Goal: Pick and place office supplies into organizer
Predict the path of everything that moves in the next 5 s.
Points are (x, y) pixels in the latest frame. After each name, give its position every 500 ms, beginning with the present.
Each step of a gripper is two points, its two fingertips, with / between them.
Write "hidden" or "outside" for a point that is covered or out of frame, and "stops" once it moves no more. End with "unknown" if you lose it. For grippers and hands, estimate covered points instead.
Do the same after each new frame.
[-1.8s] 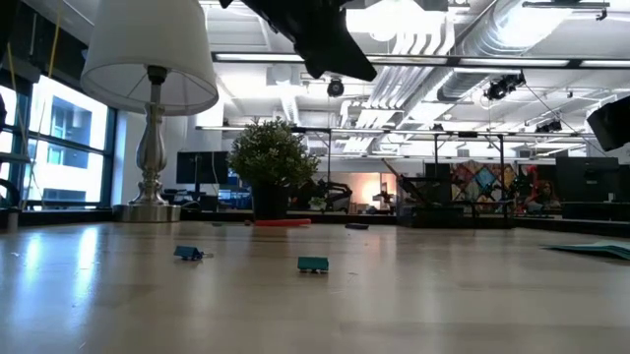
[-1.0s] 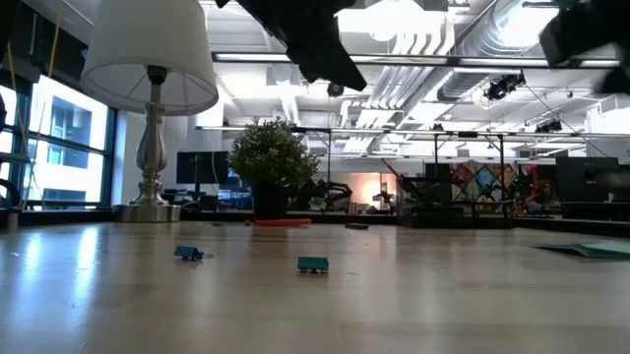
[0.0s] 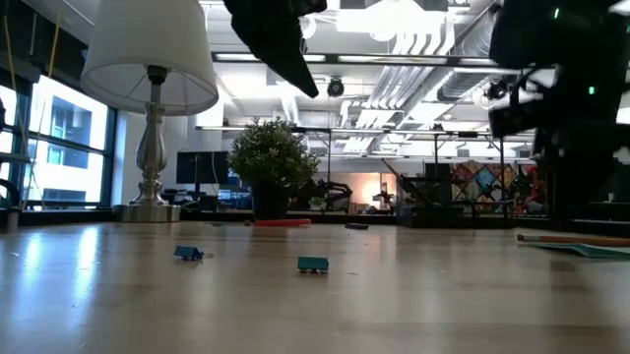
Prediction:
orange pencil: (579, 240) (579, 240) (579, 240) (579, 240) (580, 228) (581, 198) (554, 154) (432, 82) (412, 127) (410, 171) (404, 182)
robot's right gripper: (562, 224)/(557, 221) (554, 219)/(549, 218) (567, 233)/(562, 233) (561, 233)/(557, 232) (559, 247)/(555, 246) (551, 244)/(550, 244) (453, 119)/(453, 119) (418, 47)/(418, 47) (400, 102)/(400, 102) (397, 139)/(398, 139) (396, 158)/(401, 159)

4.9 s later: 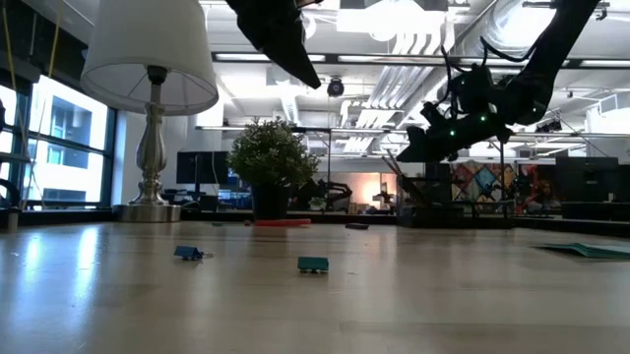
robot's left gripper: (318, 87)/(318, 87) (319, 86)/(319, 86) (322, 83)/(322, 83) (310, 92)/(310, 91) (310, 91)/(310, 91) (310, 92)/(310, 92) (312, 98)/(312, 98) (322, 79)/(323, 79) (337, 45)/(337, 44) (337, 34)/(337, 33) (336, 44)/(336, 43)
robot's right gripper: (396, 161)/(401, 162) (397, 137)/(403, 137) (376, 145)/(378, 146) (373, 140)/(374, 140) (377, 154)/(377, 154) (378, 138)/(378, 138) (376, 135)/(377, 135) (367, 176)/(376, 180) (355, 208)/(365, 210) (350, 205)/(364, 208) (352, 211)/(363, 212)

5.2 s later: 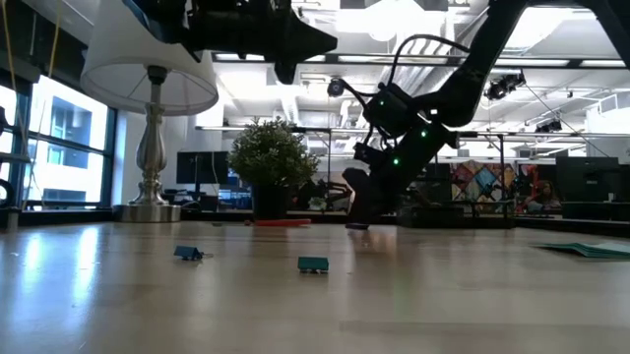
dark purple eraser: (356, 226) (356, 226) (356, 223) (368, 201) (415, 181) (424, 220) (426, 228) (426, 217) (426, 202) (426, 201) (428, 219)
robot's left gripper: (336, 44)/(336, 43) (336, 44)/(336, 44) (336, 45)/(336, 44) (334, 52)/(334, 51) stops
robot's right gripper: (350, 221)/(362, 221) (349, 231)/(360, 231) (349, 228)/(350, 228) (357, 192)/(358, 192) (418, 171)/(418, 171) (420, 181)/(421, 182) (424, 213)/(423, 210) (430, 238)/(429, 238) (434, 221)/(434, 221) (428, 184)/(428, 184) (441, 215)/(441, 214)

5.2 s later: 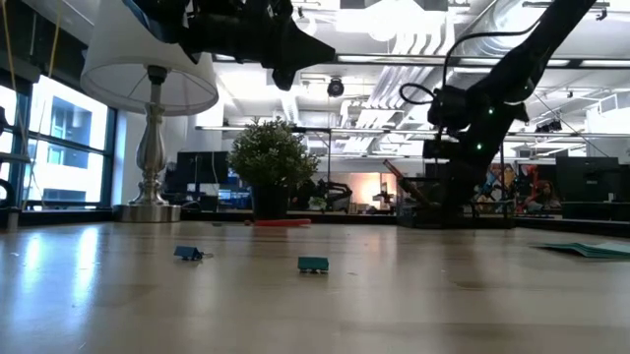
dark purple eraser: (429, 226) (426, 226) (422, 225) (417, 226) (411, 228) (411, 226) (413, 222) (415, 219) (423, 226) stops
robot's right gripper: (441, 220)/(442, 219) (442, 229)/(444, 227) (431, 234)/(432, 232) (424, 232)/(424, 232) (416, 213)/(414, 212) (409, 232)/(415, 231) (413, 236)/(415, 235) (416, 201)/(416, 201) (429, 209)/(430, 209) (434, 233)/(437, 232) (438, 228)/(439, 228)

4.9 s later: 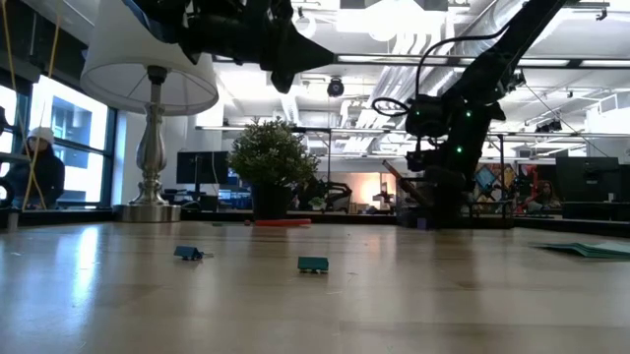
robot's left gripper: (332, 59)/(332, 58) (333, 58)/(332, 58) (332, 58)/(332, 58) (332, 59)/(332, 58) (332, 59)/(332, 58) (332, 58)/(332, 58) (323, 65)/(323, 64) (303, 63)/(303, 62) (252, 81)/(252, 80) (189, 141)/(202, 118) (152, 208)/(171, 196)
robot's right gripper: (438, 229)/(439, 229) (419, 212)/(430, 214) (427, 231)/(434, 231) (427, 209)/(427, 209) (442, 192)/(442, 192) (434, 193)/(435, 192) (410, 187)/(413, 190) (393, 172)/(391, 175) (391, 173)/(392, 172) (412, 192)/(413, 189) (402, 133)/(404, 133)

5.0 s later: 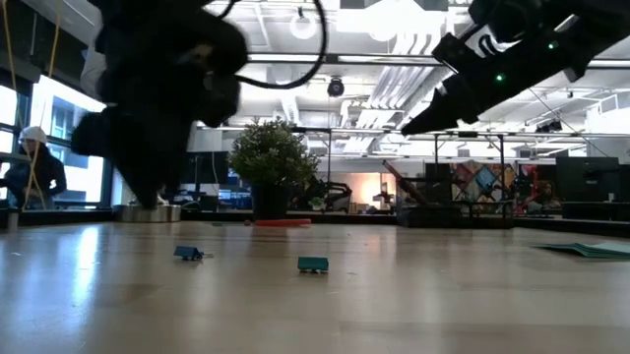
blue binder clip: (190, 254) (190, 254) (305, 258) (305, 258) (305, 258) (305, 258) (305, 258) (305, 258) (316, 253) (334, 223) (344, 195)
teal binder clip: (313, 265) (313, 265) (367, 269) stops
robot's left gripper: (152, 208)/(171, 196) (174, 236)/(196, 224) (177, 242)/(196, 236) (293, 175)/(273, 176) (347, 196)/(321, 203) (331, 218)/(298, 227) (335, 244)/(298, 254) (327, 261)/(295, 270) (312, 266)/(307, 267) (340, 226)/(340, 226) (359, 151)/(359, 151)
robot's right gripper: (402, 133)/(404, 133) (396, 146)/(397, 145) (398, 153)/(400, 153) (402, 156)/(402, 156) (410, 167)/(411, 168) (411, 169)/(413, 170) (411, 169)/(413, 170) (411, 169)/(413, 170) (411, 169)/(413, 171) (418, 160)/(416, 166) (429, 122)/(420, 130)

